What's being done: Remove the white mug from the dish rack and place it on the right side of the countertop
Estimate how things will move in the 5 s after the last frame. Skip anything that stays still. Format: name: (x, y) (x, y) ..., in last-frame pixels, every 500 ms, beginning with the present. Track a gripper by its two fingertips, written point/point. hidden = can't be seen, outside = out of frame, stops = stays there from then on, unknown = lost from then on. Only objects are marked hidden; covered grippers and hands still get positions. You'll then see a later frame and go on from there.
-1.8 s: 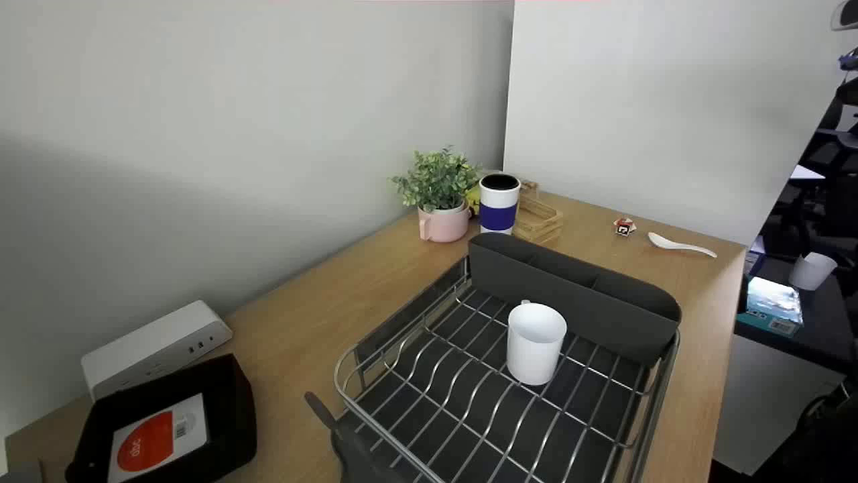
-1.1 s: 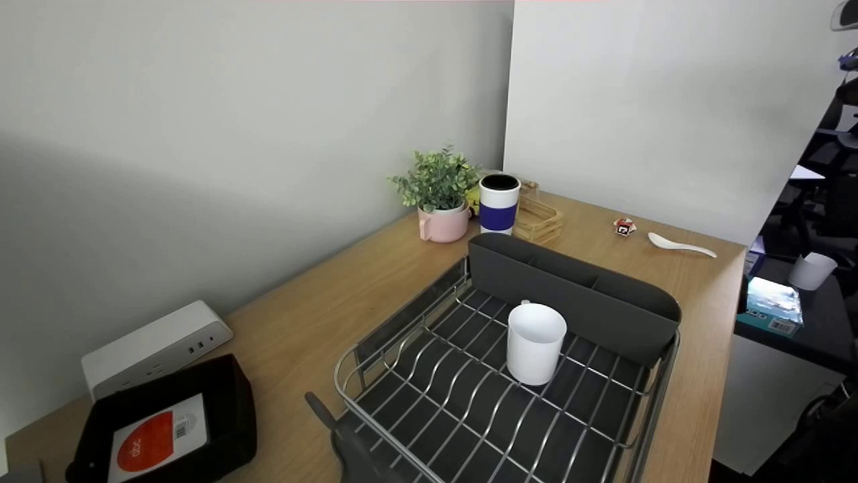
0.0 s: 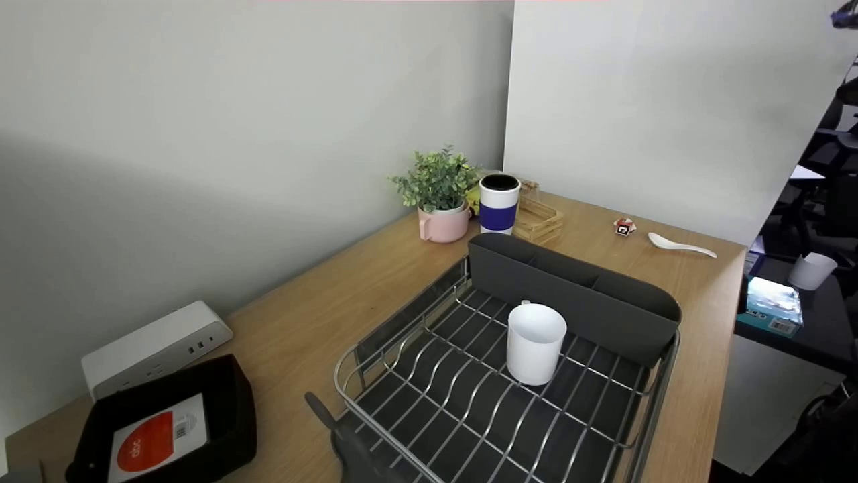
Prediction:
gripper: outside outside (825, 53)/outside (786, 45)/(844, 67) (674, 52)/(723, 71) (620, 97)/(675, 111) (601, 109)/(653, 123) (590, 112)/(640, 125) (567, 164)/(614, 179) (536, 219)/(581, 239) (522, 249)/(563, 269)

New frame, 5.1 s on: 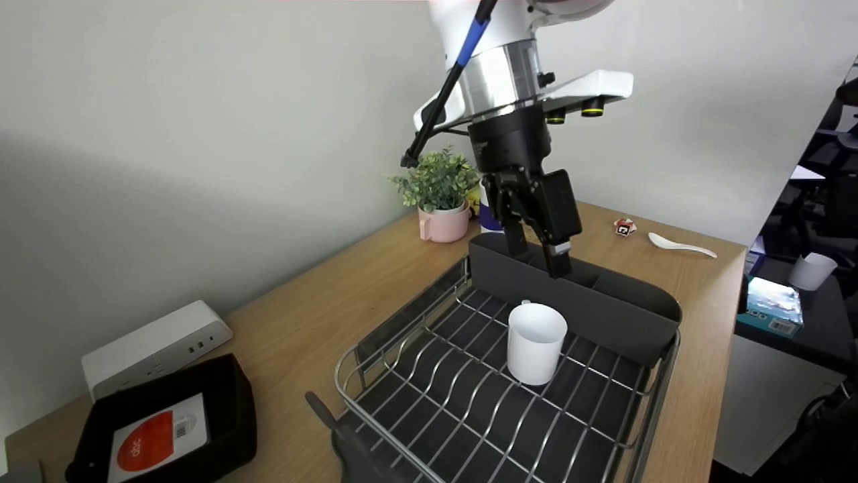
gripper: (519, 254)/(559, 273) (517, 260)/(554, 285) (518, 264)/(556, 288) (523, 290)/(561, 320) (528, 320)/(562, 360) (528, 323)/(562, 368) (531, 336)/(561, 376) (536, 347)/(548, 363) (540, 359)/(541, 361) (539, 370)/(540, 372) (540, 357)/(541, 359)

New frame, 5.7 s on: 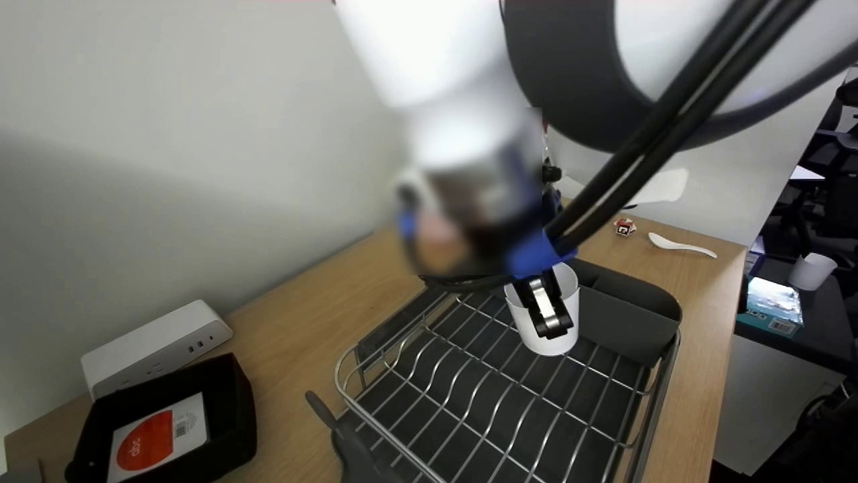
white mug: (543, 309) (557, 306) (571, 304) (577, 304) (578, 306) (576, 264) (574, 222) (571, 181) (563, 148) (559, 124) (570, 130)
gripper: (552, 330)/(553, 331) (571, 323)/(572, 325) (582, 323)/(582, 324) (586, 325)/(587, 327) (586, 325)/(587, 327) (584, 323)/(585, 324) (584, 283)/(585, 285) (572, 187)/(573, 188) (552, 129)/(552, 130) (555, 132)/(555, 132) (564, 138)/(563, 138)

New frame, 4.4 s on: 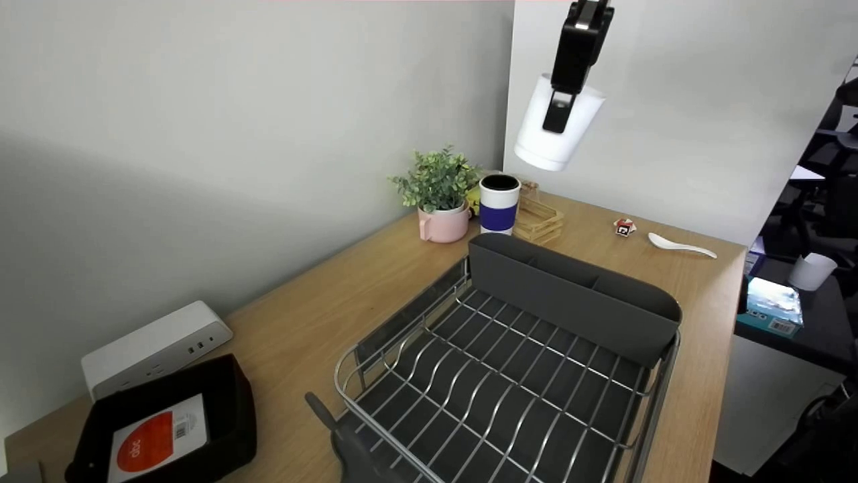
white mug: (556, 122) (569, 131) (574, 123) (586, 116) (574, 149) (571, 164) (577, 177) (583, 191) (583, 202) (580, 214) (579, 224)
gripper: (551, 127)/(551, 127) (563, 138)/(563, 138) (567, 126)/(567, 126) (580, 114)/(579, 114) (565, 148)/(565, 148) (563, 165)/(562, 165) (562, 168)/(562, 168) (572, 188)/(571, 188) (572, 212)/(571, 212) (564, 226)/(563, 226) (565, 226)/(564, 226)

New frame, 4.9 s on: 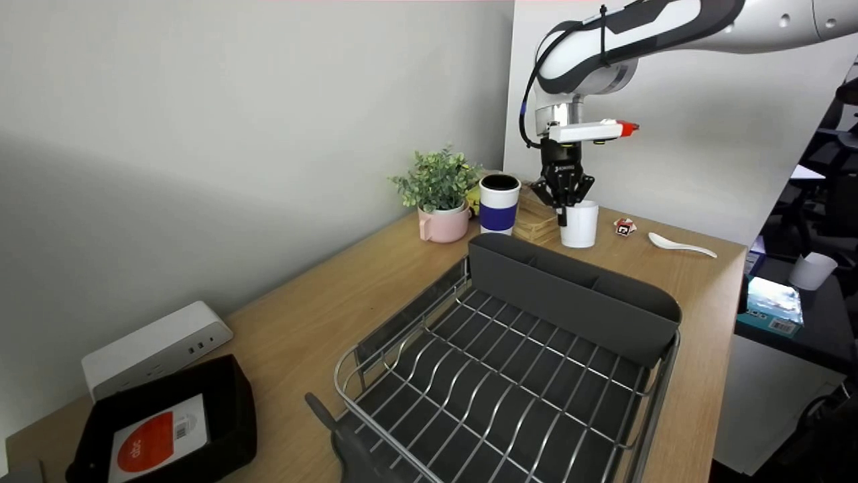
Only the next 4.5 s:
white mug: (578, 224) (587, 222) (618, 218) (624, 216) (606, 215) (593, 212) (589, 220) stops
gripper: (565, 227)/(564, 227) (570, 224)/(570, 224) (615, 226)/(615, 226) (619, 223)/(618, 224) (598, 223)/(598, 223) (592, 219)/(592, 219) (593, 213)/(592, 220) (592, 205)/(589, 219) (591, 179)/(585, 194) (610, 163)/(602, 175)

